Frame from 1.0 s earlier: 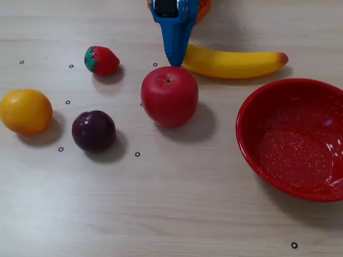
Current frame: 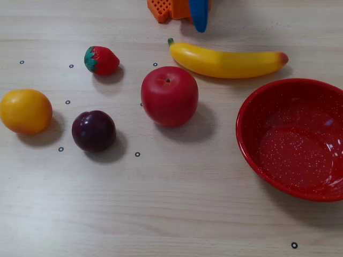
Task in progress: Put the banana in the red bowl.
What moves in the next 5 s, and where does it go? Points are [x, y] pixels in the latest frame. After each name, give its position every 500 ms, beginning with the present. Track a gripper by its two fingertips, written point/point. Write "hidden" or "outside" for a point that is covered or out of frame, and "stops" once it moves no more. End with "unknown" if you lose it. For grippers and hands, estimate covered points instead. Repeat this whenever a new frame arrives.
yellow banana: [228, 63] [228, 63] [228, 63] [224, 64] [220, 64] [265, 11] [283, 64] [301, 118] [308, 139] [308, 138] [307, 141]
blue robot gripper: [202, 32]/[200, 29] [231, 56]/[224, 37] [235, 84]/[228, 50] [231, 89]/[226, 54] [227, 87]/[224, 56] [294, 24]/[280, 1] [314, 63]/[300, 43] [335, 102]/[320, 85] [330, 70]/[323, 67] [262, 42]/[259, 39] [202, 51]/[204, 50]

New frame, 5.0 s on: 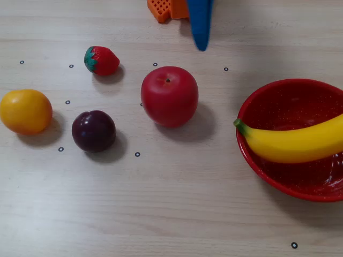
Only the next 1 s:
yellow banana: [307, 141] [308, 134] [308, 137]
blue robot gripper: [202, 51]/[204, 50] [188, 63]/[191, 63] [176, 69]/[180, 69]

